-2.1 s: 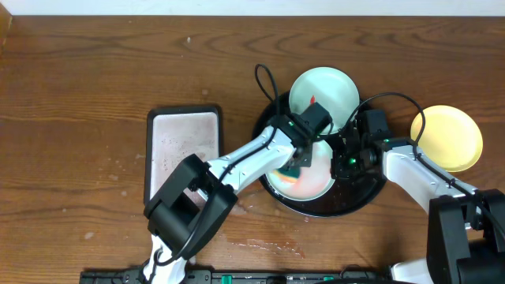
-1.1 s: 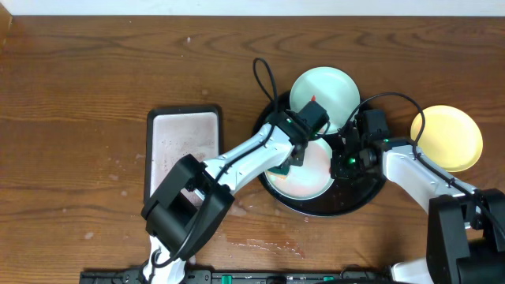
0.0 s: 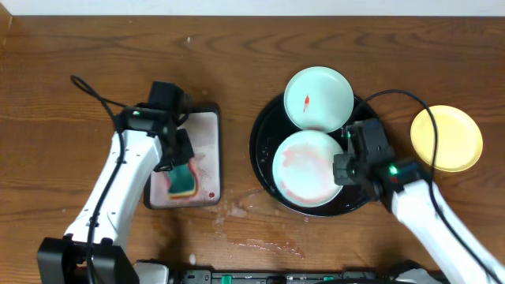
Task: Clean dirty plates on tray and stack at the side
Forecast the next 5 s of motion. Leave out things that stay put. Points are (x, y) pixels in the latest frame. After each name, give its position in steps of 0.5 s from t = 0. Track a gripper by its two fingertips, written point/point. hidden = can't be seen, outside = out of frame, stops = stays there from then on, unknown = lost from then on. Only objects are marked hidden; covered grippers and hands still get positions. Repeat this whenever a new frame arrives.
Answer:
pale green plate: (309, 168) (324, 145) (324, 137) (323, 137) (324, 138) (325, 139) (325, 139) (347, 133) (402, 124) (439, 131) (447, 137)
robot's left gripper: (167, 160)/(175, 158) (162, 158)/(186, 149) (155, 165)/(189, 153) stops
robot's right gripper: (345, 163)/(345, 163) (363, 138)/(363, 138) (357, 135)/(357, 135) (349, 134)/(349, 134) (346, 137)/(346, 137) (346, 136)/(346, 136) (346, 136)/(346, 136) (365, 134)/(365, 134) (442, 135)/(442, 135) (473, 152)/(480, 163) (386, 96)/(401, 99)

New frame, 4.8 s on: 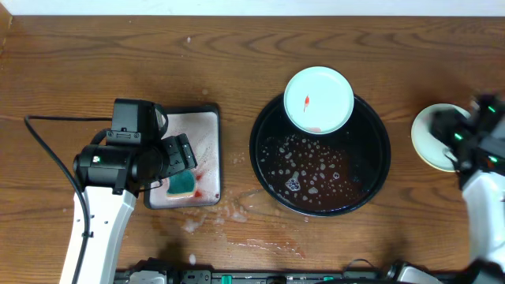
pale green plate: (319, 100) (319, 100) (320, 99) (319, 123) (318, 147) (317, 161) stops
robot's left gripper: (155, 165)/(189, 153) (155, 165)/(189, 153) (155, 166)/(189, 153) (155, 166)/(189, 153) (155, 166)/(189, 153) (157, 178)/(186, 166) (178, 173)/(180, 172) (179, 165)/(183, 163) (173, 165)/(189, 161) (186, 169)/(187, 169) (182, 158)/(184, 158)
robot's right gripper: (440, 115)/(450, 124) (348, 97)/(367, 95) (345, 110)/(353, 110) (354, 126)/(354, 126) (354, 163)/(358, 164) (350, 144)/(363, 144) (348, 147)/(362, 146) (348, 147)/(362, 147) (349, 154)/(365, 156) (346, 154)/(367, 157) (345, 155)/(363, 158)

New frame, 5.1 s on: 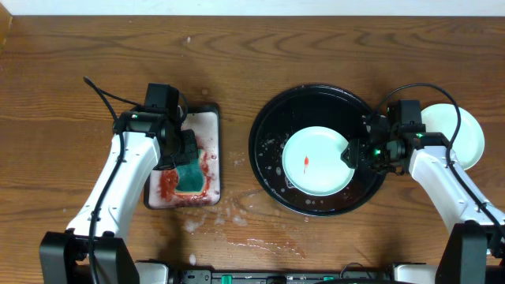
green and yellow sponge: (189, 174) (189, 174) (189, 175) (206, 154) (264, 142) (306, 154) (310, 158) (311, 162) (295, 170) (298, 163) (324, 174)
robot's left gripper: (182, 157)/(184, 157) (180, 173)/(196, 170) (187, 173)/(189, 173) (188, 147)/(190, 147) (274, 128)/(276, 129) (305, 162)/(307, 162) (281, 156)/(283, 156) (321, 164)/(322, 164) (291, 168)/(292, 168) (294, 148)/(296, 148) (326, 168)/(328, 168)
robot's right gripper: (343, 156)/(360, 159) (342, 157)/(359, 160) (342, 157)/(359, 160) (350, 156)/(367, 159) (346, 158)/(346, 158) (345, 159)/(345, 159) stops

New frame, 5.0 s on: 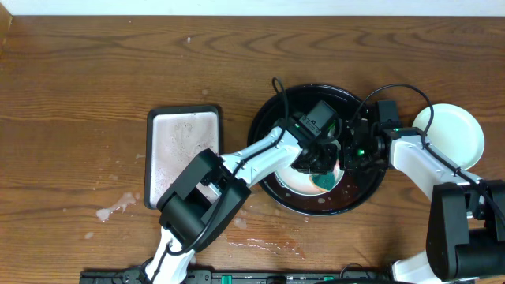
green and yellow sponge: (324, 174) (293, 163) (262, 163) (225, 166) (189, 170) stops
pale green plate: (309, 162) (308, 161) (308, 162) (310, 163) (311, 165) (321, 146) (317, 141) (315, 144) (316, 148) stops
robot's left gripper: (326, 168)/(328, 168) (287, 156)/(289, 156) (261, 141)/(263, 141) (187, 143)/(189, 143) (173, 159)/(193, 155) (159, 161)/(193, 154) stops
robot's right gripper: (342, 162)/(342, 162) (342, 162)/(342, 162) (342, 161)/(343, 161) (338, 160)/(338, 160) (345, 159)/(345, 159) (355, 137)/(355, 137) (345, 139)/(345, 139) (334, 146)/(334, 146) stops

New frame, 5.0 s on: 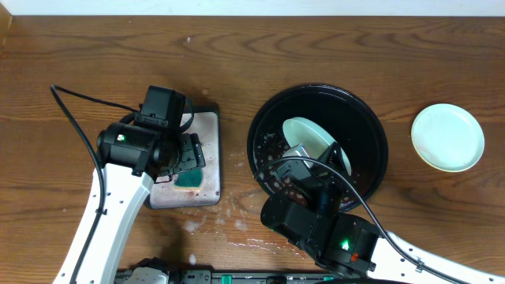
pale green plate: (316, 148) (314, 146) (351, 140) (444, 114) (448, 137) stops
robot's left gripper: (157, 164)/(193, 155) (157, 164)/(193, 155) (157, 164)/(193, 155) (157, 164)/(193, 155) (157, 164)/(193, 155) (157, 164)/(193, 155) (157, 164)/(193, 155) (157, 164)/(193, 155) (157, 164)/(193, 155) (157, 164)/(193, 155) (150, 131)/(185, 121)
robot's right gripper: (336, 145)/(336, 145) (335, 145)/(335, 145) (383, 136)/(383, 136) (474, 137)/(474, 137) (465, 145)/(473, 160) (359, 127)/(390, 124) (340, 152)/(377, 132) (345, 178)/(385, 163) (342, 174)/(381, 159) stops

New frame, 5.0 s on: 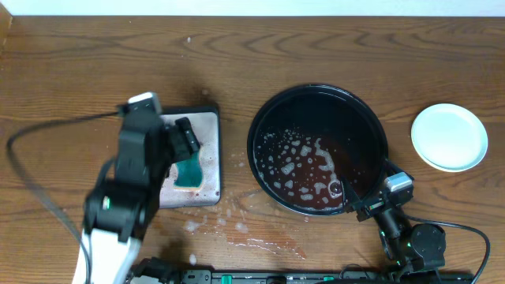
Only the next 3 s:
robot's left gripper: (150, 131)/(185, 121) (130, 166)/(161, 154) (136, 167)/(164, 157) stops

